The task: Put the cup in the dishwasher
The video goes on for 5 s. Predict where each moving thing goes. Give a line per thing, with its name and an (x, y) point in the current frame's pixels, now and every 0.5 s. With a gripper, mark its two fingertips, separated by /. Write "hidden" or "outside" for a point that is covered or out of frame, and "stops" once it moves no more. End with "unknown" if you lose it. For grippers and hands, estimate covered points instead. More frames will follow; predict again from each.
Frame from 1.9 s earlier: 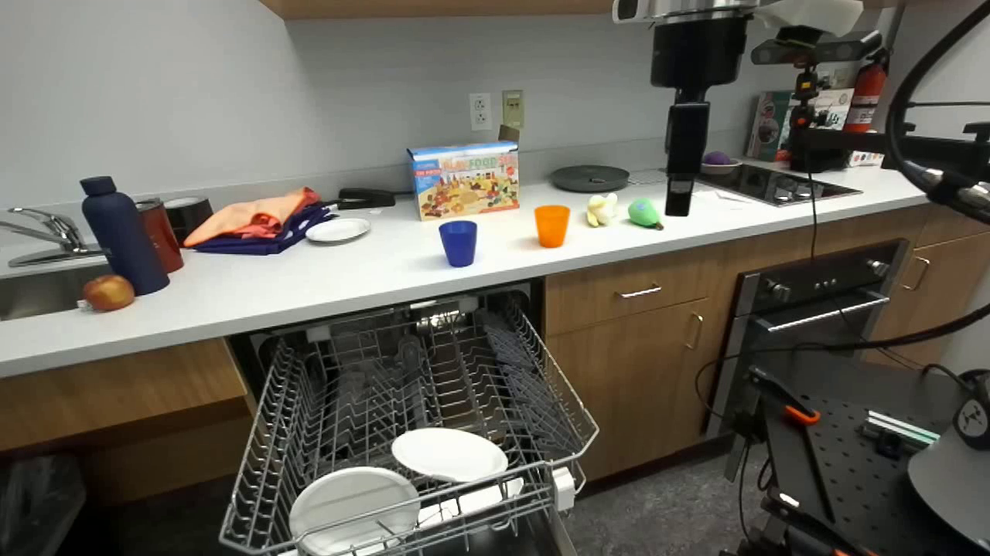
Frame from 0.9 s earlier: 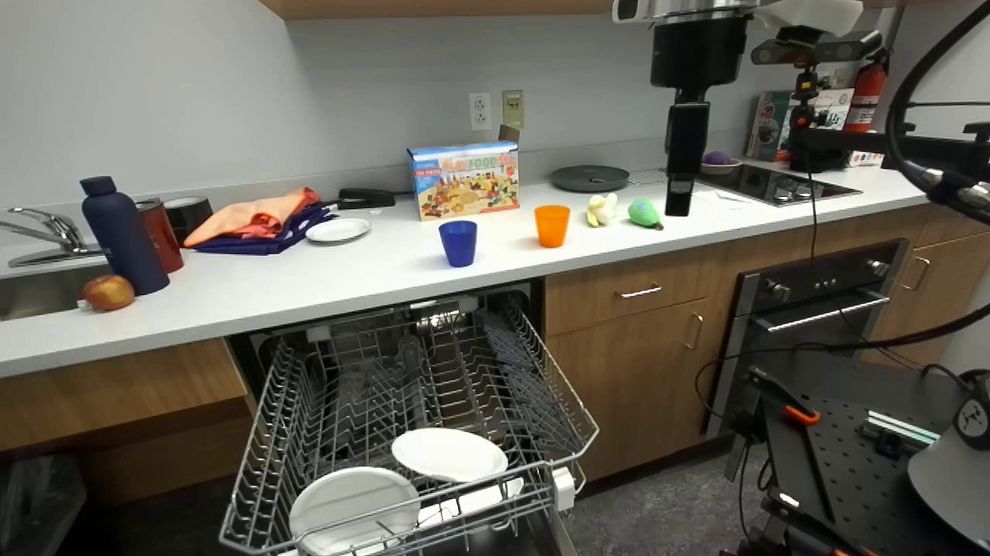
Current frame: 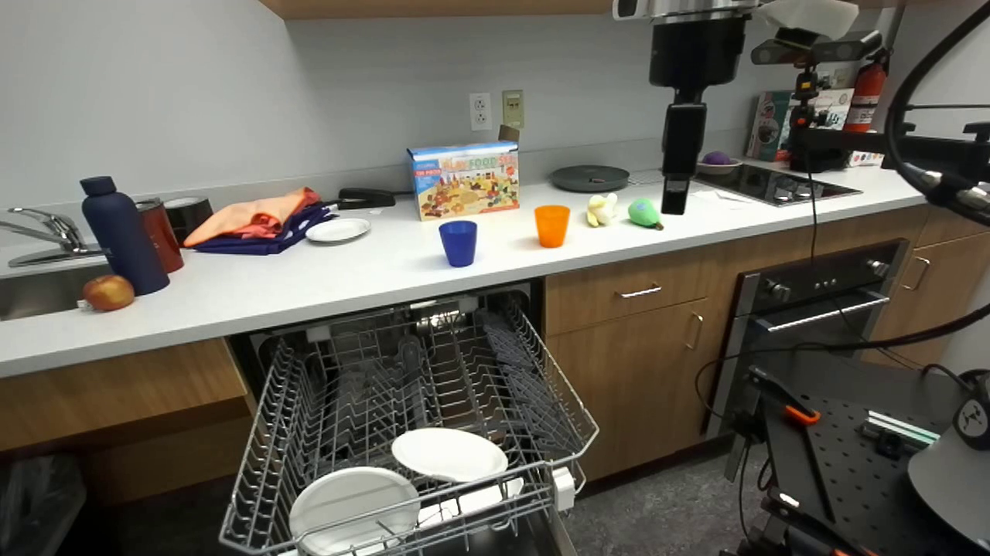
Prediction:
gripper: (675, 185)/(671, 211) (621, 172)/(602, 198) (603, 179)/(582, 204) (595, 180)/(575, 206) (554, 166)/(533, 190) (505, 179)/(481, 197) (488, 180)/(463, 196) (490, 194)/(467, 212) (485, 208)/(463, 227) (474, 210)/(453, 230) (450, 213)/(434, 234)

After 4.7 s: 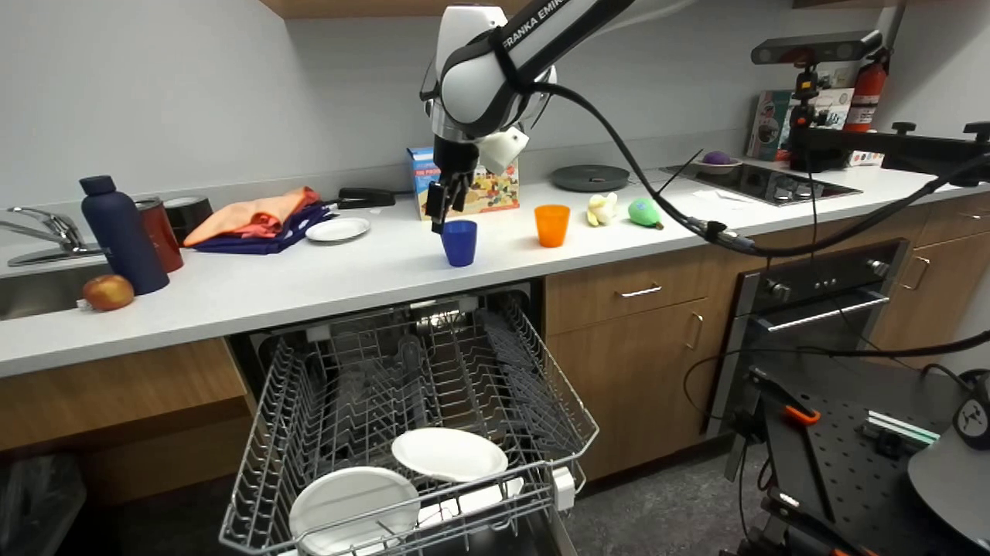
blue plastic cup: (458, 242) (458, 242) (458, 242) (460, 242) (464, 245) (463, 248) (445, 254) (420, 263) (413, 270) stops
gripper: (457, 210)/(438, 230) (452, 214)/(436, 233) (462, 219)/(446, 236) (466, 234)/(449, 251) (462, 245)/(453, 254) (456, 246)/(455, 247) (444, 249)/(443, 250) (412, 264)/(411, 265) stops

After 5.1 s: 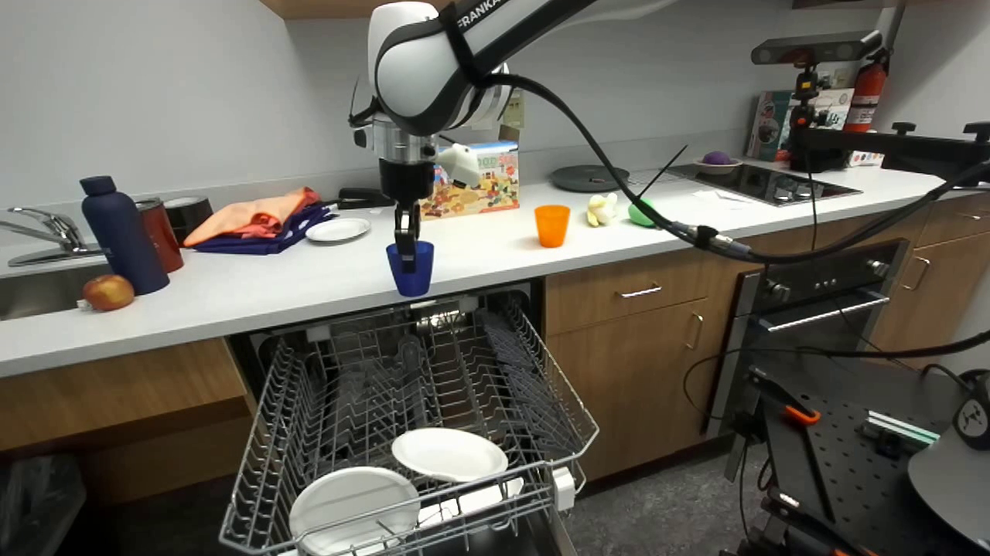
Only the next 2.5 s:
blue plastic cup: (410, 267) (424, 364) (412, 407) stops

